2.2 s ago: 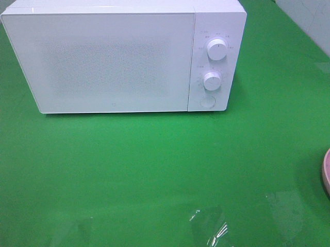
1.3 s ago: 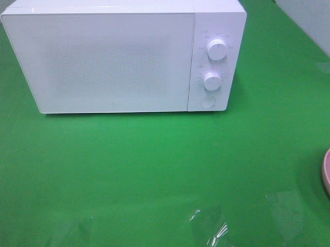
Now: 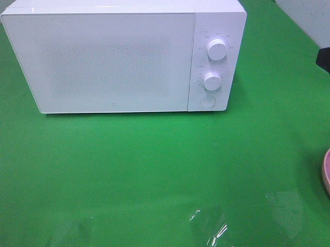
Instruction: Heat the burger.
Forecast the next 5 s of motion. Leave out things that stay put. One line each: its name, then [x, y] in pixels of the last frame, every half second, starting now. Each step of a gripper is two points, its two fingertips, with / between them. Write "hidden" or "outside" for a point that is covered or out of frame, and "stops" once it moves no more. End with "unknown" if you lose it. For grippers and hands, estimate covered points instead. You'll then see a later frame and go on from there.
black robot gripper: outside outside [293, 70]/[298, 70] [248, 94]/[253, 94] [220, 104]/[225, 104] [219, 103]/[223, 104] [228, 104]/[230, 108] [226, 121]/[226, 125] [222, 119]/[222, 123] [216, 106]/[217, 110] [210, 99]/[211, 103]

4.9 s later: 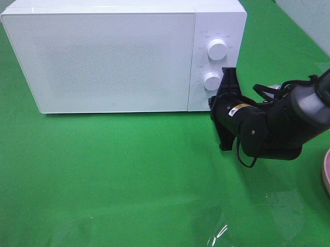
white microwave door: [106, 63] [106, 63] [106, 63] [104, 67] [91, 86] [65, 104] [57, 109] stops
black robot gripper: [211, 99]/[211, 102] [208, 100]/[208, 104] [208, 99]/[208, 103] [206, 98]/[207, 102] [205, 98]/[205, 101] [205, 98]/[206, 101] [208, 99]/[208, 103] [208, 105]/[209, 108] [203, 121]/[205, 124] [220, 152]/[224, 153] [240, 155]/[245, 155]

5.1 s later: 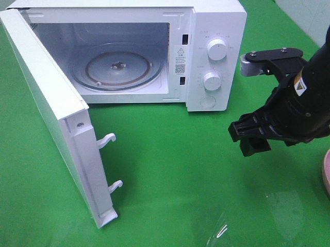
black robot gripper: [244, 154]/[250, 154] [285, 165]/[290, 164] [317, 174]/[324, 173] [312, 183]/[329, 180] [298, 191]/[329, 187] [302, 194]/[329, 191] [319, 195]/[329, 193] [327, 196]/[329, 194] [327, 191]/[329, 188] [327, 184]/[329, 180] [329, 187]/[329, 181]

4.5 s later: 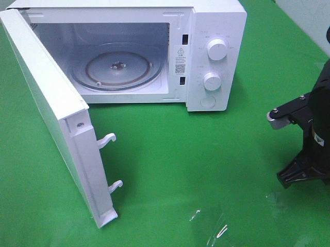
pink plate: hidden hidden [326, 150] [315, 152] [292, 152] [259, 149] [233, 142] [216, 143] [199, 142] [185, 125] [171, 108]
burger with lettuce: hidden hidden hidden [311, 138] [287, 134] [248, 128] [217, 120] [198, 123] [182, 124] [172, 108] [158, 93]
black robot gripper: [327, 184]/[329, 180] [329, 187]/[329, 181] [327, 191]/[327, 182] [319, 195]/[321, 185] [302, 193]/[304, 182] [280, 188]/[281, 175] [262, 173]/[262, 160] [252, 170]/[255, 159] [244, 168]/[249, 158] [231, 149]/[237, 140] [212, 127]/[217, 119]

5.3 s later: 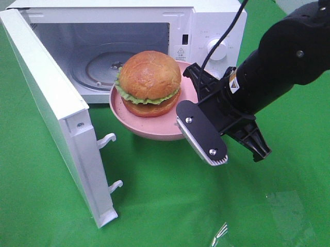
pink plate: [161, 100] [143, 92] [133, 87] [123, 81] [118, 75] [118, 67] [120, 66] stops
burger with lettuce: [148, 84] [128, 77] [120, 71] [111, 64] [106, 58] [106, 50] [109, 49] [111, 52] stops
black robot gripper: [197, 116]/[203, 108] [172, 107]/[177, 99] [159, 101]/[164, 93] [146, 94]/[151, 87] [137, 88]/[141, 80] [134, 80]/[137, 73] [134, 79]/[137, 72] [135, 80]/[138, 73] [135, 86]/[136, 68] [134, 93]/[133, 61] [142, 104]/[138, 58]

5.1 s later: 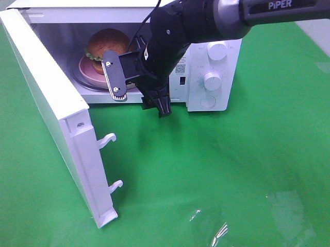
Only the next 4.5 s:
black robot gripper: [145, 107]/[140, 58] [160, 116]/[158, 64] [176, 123]/[189, 80] [206, 136]/[221, 112] [251, 169]/[259, 155] outside outside outside outside outside

